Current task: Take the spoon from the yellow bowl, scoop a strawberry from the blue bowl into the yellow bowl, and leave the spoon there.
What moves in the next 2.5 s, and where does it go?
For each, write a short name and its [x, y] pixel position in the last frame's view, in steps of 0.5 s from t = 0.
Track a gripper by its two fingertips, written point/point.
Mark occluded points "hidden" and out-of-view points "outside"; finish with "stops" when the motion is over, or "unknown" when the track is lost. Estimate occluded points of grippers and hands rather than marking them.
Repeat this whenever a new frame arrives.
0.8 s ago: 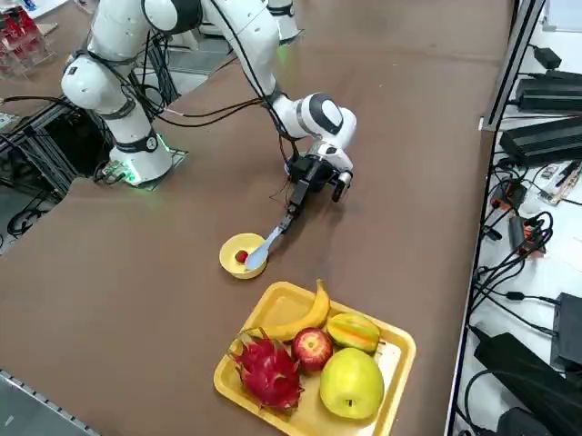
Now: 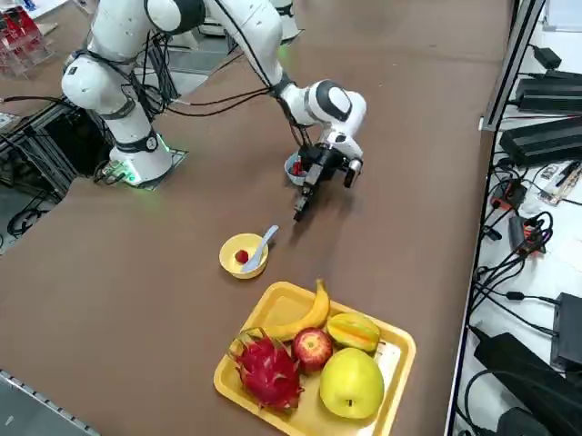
gripper: [297, 209]/[297, 220] [314, 180]/[317, 184] [313, 148]/[319, 147] [293, 124]/[307, 113] [285, 98]/[305, 79] [277, 74]/[299, 51]

